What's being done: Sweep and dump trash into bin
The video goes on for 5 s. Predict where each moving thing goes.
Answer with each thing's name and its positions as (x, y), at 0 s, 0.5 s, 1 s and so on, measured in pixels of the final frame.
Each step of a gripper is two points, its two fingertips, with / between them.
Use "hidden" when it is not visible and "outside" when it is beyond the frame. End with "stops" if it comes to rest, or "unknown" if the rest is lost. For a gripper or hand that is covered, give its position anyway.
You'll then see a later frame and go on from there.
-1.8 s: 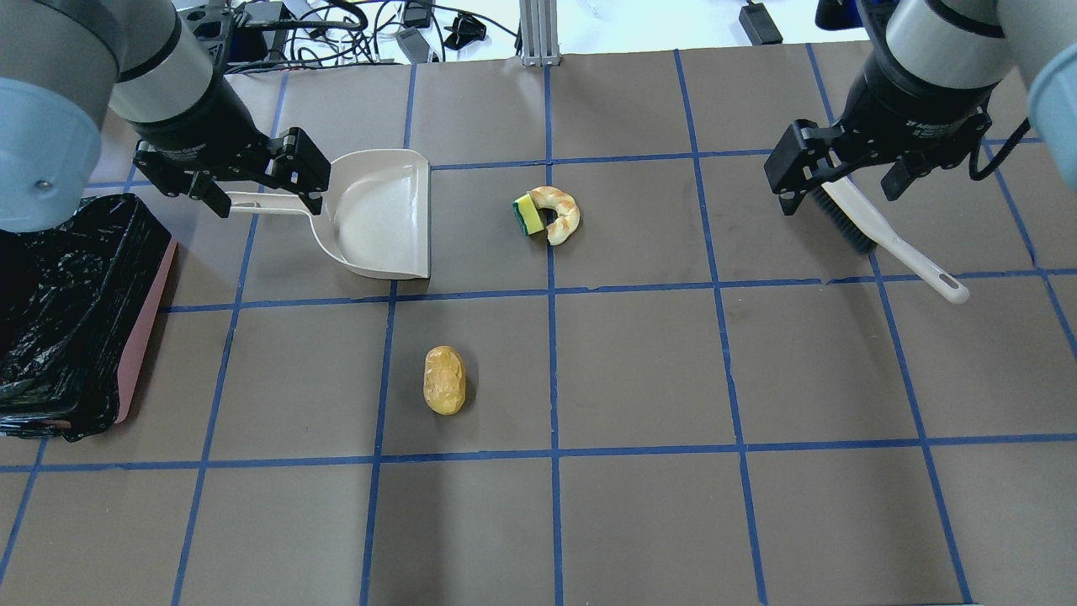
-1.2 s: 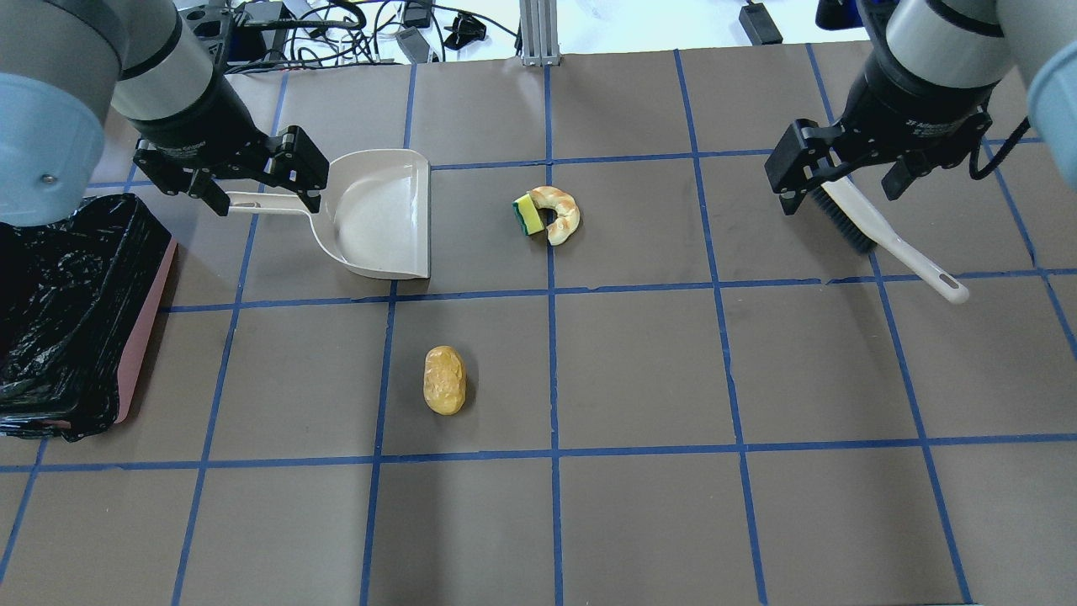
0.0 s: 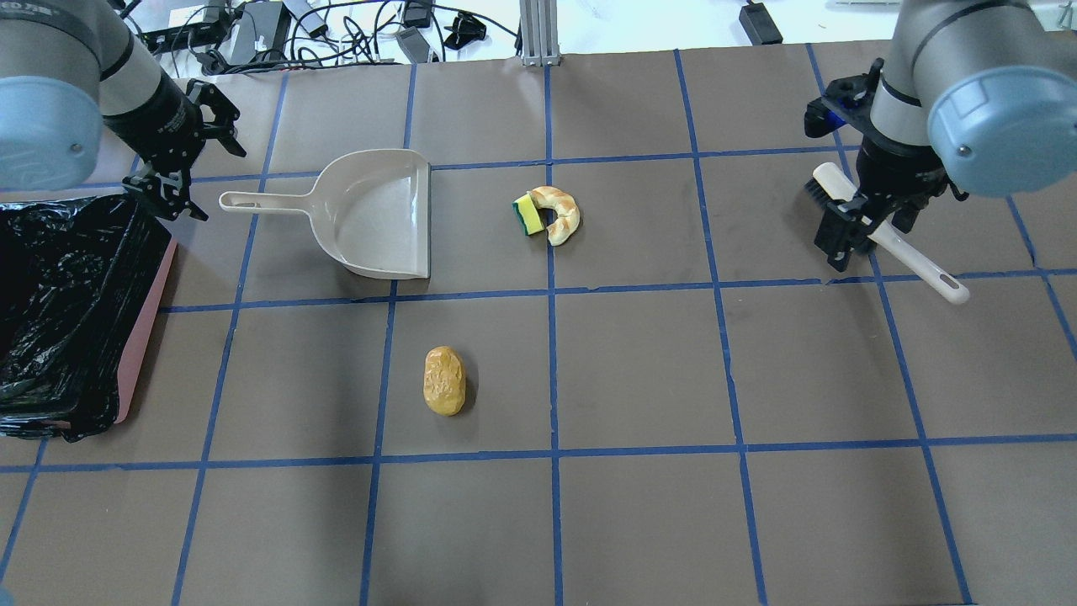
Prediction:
beige dustpan: (357, 212) (357, 212) (357, 212) (357, 212) (357, 212) (357, 212) (357, 208) (375, 200) (391, 196) (395, 198) (400, 199)
white hand brush with black bristles: (873, 226) (873, 226) (873, 226) (873, 226) (873, 226) (868, 229) (870, 224) (854, 222) (800, 228) (729, 237) (658, 246)
robot's left gripper: (202, 218)/(238, 159) (238, 199)/(255, 144) (252, 200)/(263, 148) (261, 215)/(270, 165) (250, 221)/(259, 172) (256, 231)/(264, 187) (262, 215)/(265, 197) (265, 188)/(269, 169) (308, 189)/(312, 171) (319, 202)/(321, 185) (315, 203)/(317, 186)
robot's right gripper: (833, 264)/(895, 230) (902, 283)/(952, 246) (915, 286)/(962, 253) (912, 289)/(957, 258) (911, 295)/(950, 267) (923, 290)/(939, 279) (928, 284)/(943, 275) (903, 285)/(921, 277) (846, 299)/(865, 294) (734, 313)/(755, 311) (633, 325)/(653, 326)

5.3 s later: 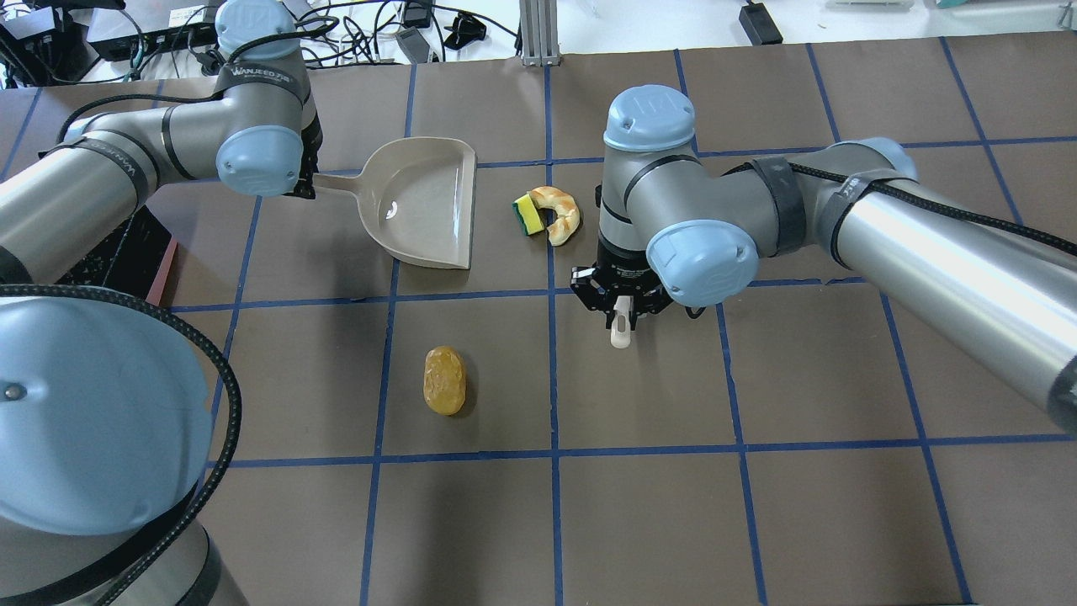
white hand brush with black bristles: (619, 251) (602, 250) (576, 252) (537, 255) (488, 256) (468, 251) (524, 228) (570, 209) (483, 237) (442, 249) (477, 258)
yellow-green sponge: (528, 214) (528, 214) (516, 209) hidden hidden hidden hidden (472, 173) (428, 170) hidden hidden
croissant: (559, 212) (559, 212) (545, 210) hidden hidden hidden hidden (485, 202) (438, 220) hidden hidden
robot's right gripper: (611, 323)/(630, 324) (593, 321)/(612, 323) (567, 325)/(586, 328) (508, 332)/(527, 334) (430, 340)/(449, 342) (452, 332)/(472, 335) (548, 293)/(568, 294) (566, 277)/(584, 276) (484, 299)/(503, 299) (422, 335)/(441, 335) (490, 310)/(511, 311)

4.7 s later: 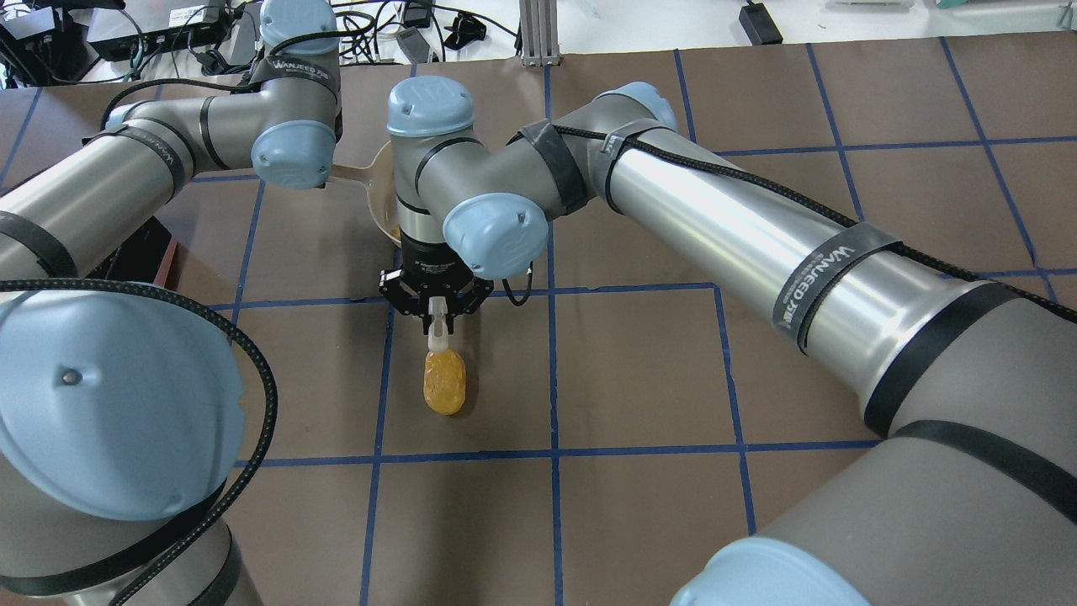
beige dustpan: (412, 195) (388, 209) (373, 240) (364, 284) (354, 328) (350, 346) (350, 345) (352, 346) (358, 346) (368, 345) (377, 343)
white hand brush with black bristles: (434, 251) (509, 264) (528, 300) (510, 351) (492, 402) (444, 403) (388, 372) (373, 362) (385, 351) (410, 332) (436, 313)
yellow-green sponge: hidden (389, 185) (385, 210) (379, 251) (373, 292) hidden hidden hidden hidden hidden (380, 303)
croissant: hidden (380, 241) (376, 267) (369, 311) (362, 355) (353, 372) hidden hidden hidden hidden (379, 369)
yellow-brown potato: (444, 380) (444, 380) hidden hidden hidden hidden hidden hidden hidden hidden (397, 323)
robot's left gripper: (317, 184)/(321, 167) (295, 180)/(302, 163) (254, 223)/(263, 205) (251, 286)/(261, 267) (251, 317)/(261, 297) (250, 317)/(259, 297) (248, 312)/(258, 292) (250, 309)/(260, 290) (262, 313)/(272, 293) (273, 317)/(283, 298) (282, 315)/(292, 295)
robot's right gripper: (444, 319)/(464, 319) (514, 332)/(535, 334) (545, 420)/(567, 426) (504, 485)/(524, 495) (466, 502)/(484, 514) (418, 471)/(435, 481) (352, 431)/(370, 439) (347, 427)/(366, 433) (342, 417)/(361, 422) (386, 414)/(405, 419) (437, 396)/(457, 401)

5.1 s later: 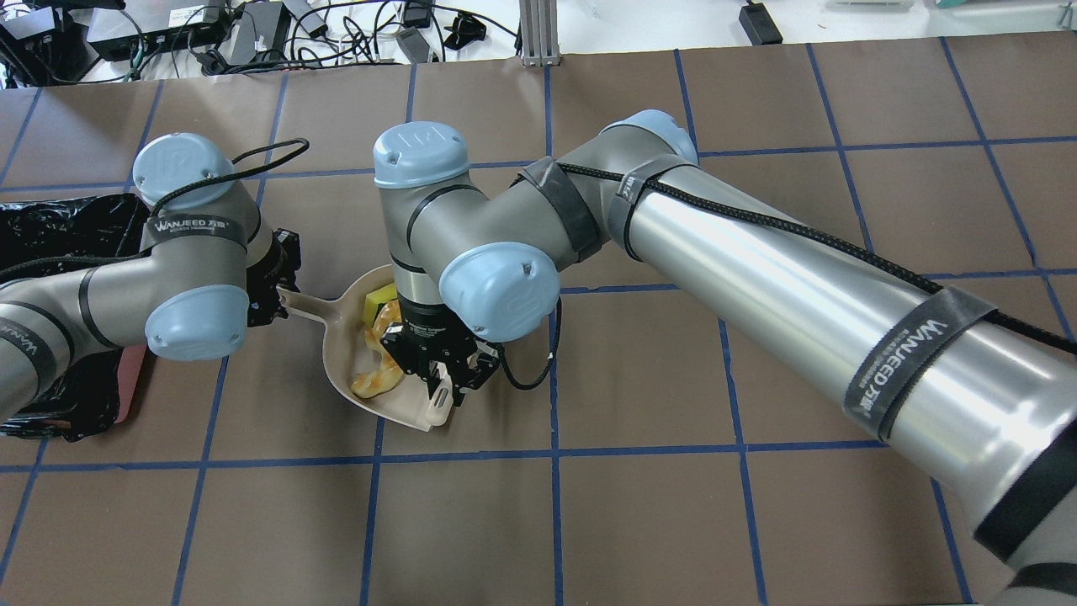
beige dustpan: (377, 342) (347, 272) (250, 225) (96, 208) (36, 207) (22, 205) (17, 203) (11, 194) (7, 166) stops
white hand brush with black bristles: (436, 311) (569, 243) (723, 187) (831, 188) (851, 201) (857, 209) (862, 215) (865, 219) stops
yellow-green sponge: (380, 301) (347, 229) (253, 177) (109, 154) (44, 153) (34, 164) (35, 177) (35, 204) (87, 265) hidden hidden
croissant: (379, 367) (341, 303) (244, 260) (87, 242) (19, 236) (7, 226) (6, 215) (4, 203) (18, 244) (70, 308) (67, 318)
yellow-brown potato: (397, 322) (359, 250) (264, 202) (114, 181) (49, 183) (34, 204) (28, 228) (39, 300) hidden hidden hidden
robot's left gripper: (282, 307)/(292, 288) (243, 250)/(254, 230) (138, 204)/(151, 183) outside outside outside outside outside outside outside outside
robot's right gripper: (450, 391)/(470, 396) (570, 328)/(591, 329) (722, 262)/(744, 262) (844, 254)/(865, 254) (873, 274)/(892, 272) (879, 283)/(898, 282) (884, 285)/(903, 283) (882, 286)/(902, 284) (865, 278)/(927, 273) (885, 240)/(955, 233) (940, 166)/(1026, 156)

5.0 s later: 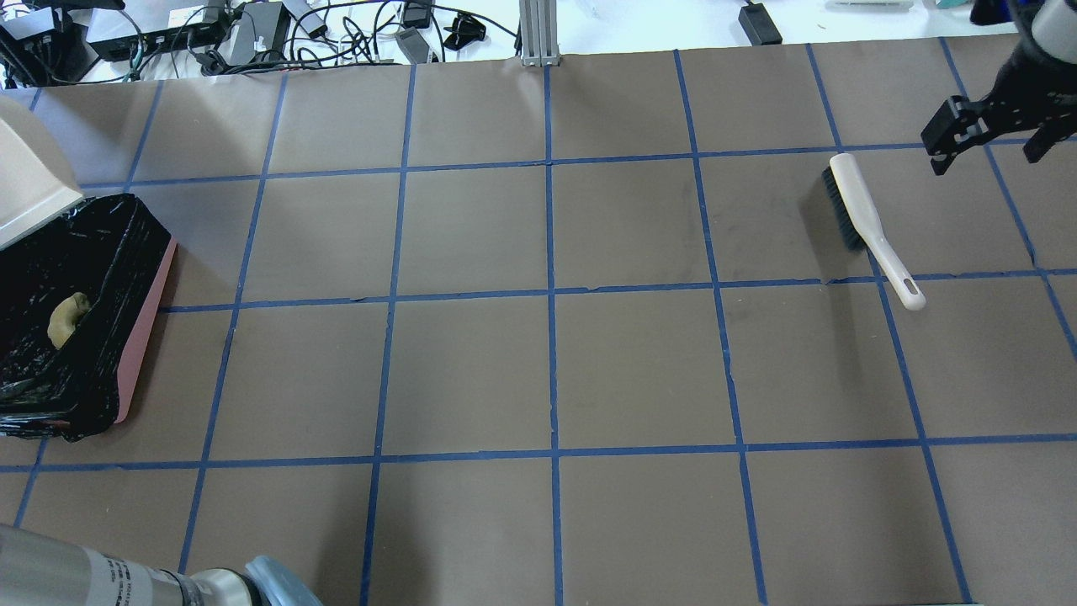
beige dustpan: (0, 162) (116, 170) (246, 175) (326, 189) (349, 192) (360, 197) (369, 202) stops
robot's left gripper: outside (9, 69)/(28, 53) (142, 130)/(154, 110) (224, 173)/(231, 155) (247, 184)/(252, 166) (262, 187)/(267, 169) (270, 194)/(275, 177) (272, 200)/(276, 183) (275, 202)/(279, 185) (266, 209)/(275, 173) (224, 158)/(265, 121)
robot's right gripper: (939, 167)/(1025, 156) (974, 93)/(1072, 84) (859, 88)/(955, 88) (763, 117)/(861, 123) (757, 120)/(854, 127) (761, 116)/(859, 119) (762, 126)/(858, 123) (765, 133)/(861, 127) stops

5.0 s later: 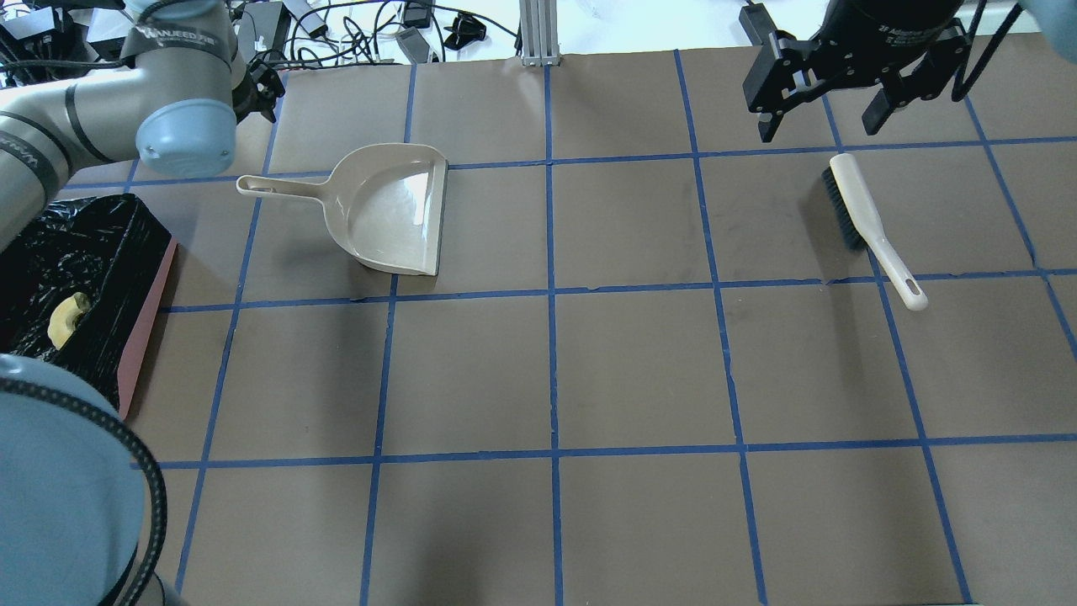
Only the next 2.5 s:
robot's left gripper: (225, 159)/(265, 122) (205, 129)/(270, 99) (194, 133)/(272, 117) (231, 171)/(314, 170) (258, 176)/(338, 182) (251, 183)/(332, 189)

